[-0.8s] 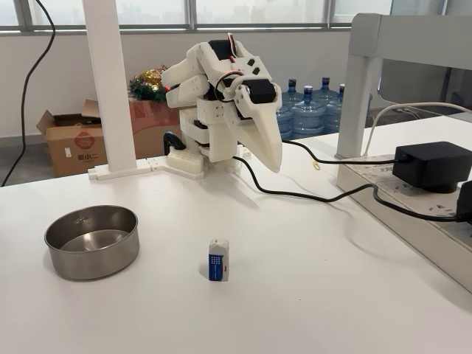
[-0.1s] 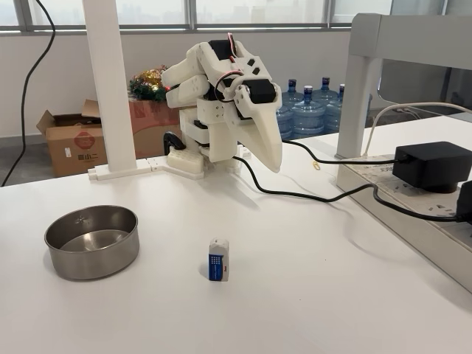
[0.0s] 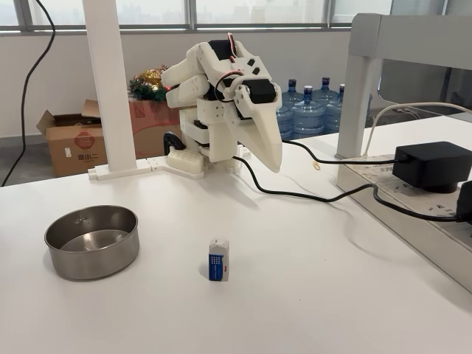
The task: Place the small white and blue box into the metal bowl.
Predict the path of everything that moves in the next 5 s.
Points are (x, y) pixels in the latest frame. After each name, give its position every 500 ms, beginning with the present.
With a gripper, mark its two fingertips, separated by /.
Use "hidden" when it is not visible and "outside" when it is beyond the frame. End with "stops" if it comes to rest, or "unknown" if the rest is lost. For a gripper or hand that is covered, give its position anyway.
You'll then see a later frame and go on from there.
gripper: (279, 171)/(280, 171) (279, 171)/(280, 171) (279, 171)/(280, 171) (278, 172)/(279, 171) (276, 161)/(276, 161) (252, 184)/(251, 184) (231, 197)/(230, 197) (222, 205)/(210, 205) (223, 231)/(192, 231) (240, 246)/(198, 247) (240, 265)/(197, 267)

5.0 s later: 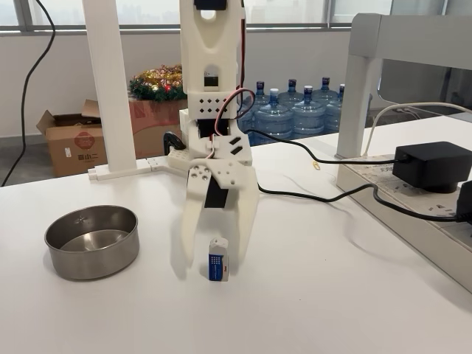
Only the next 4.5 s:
small white and blue box: (219, 260) (218, 254) (202, 238) (162, 209) (113, 190) (97, 224) (99, 242) stops
gripper: (240, 265)/(197, 267) (237, 274)/(209, 275) (225, 264)/(215, 264) (159, 211)/(149, 209) (81, 182)/(73, 179) (93, 190)/(77, 186) (194, 186)/(193, 186) (307, 152)/(307, 151) (301, 156)/(301, 156) (279, 172)/(279, 172)

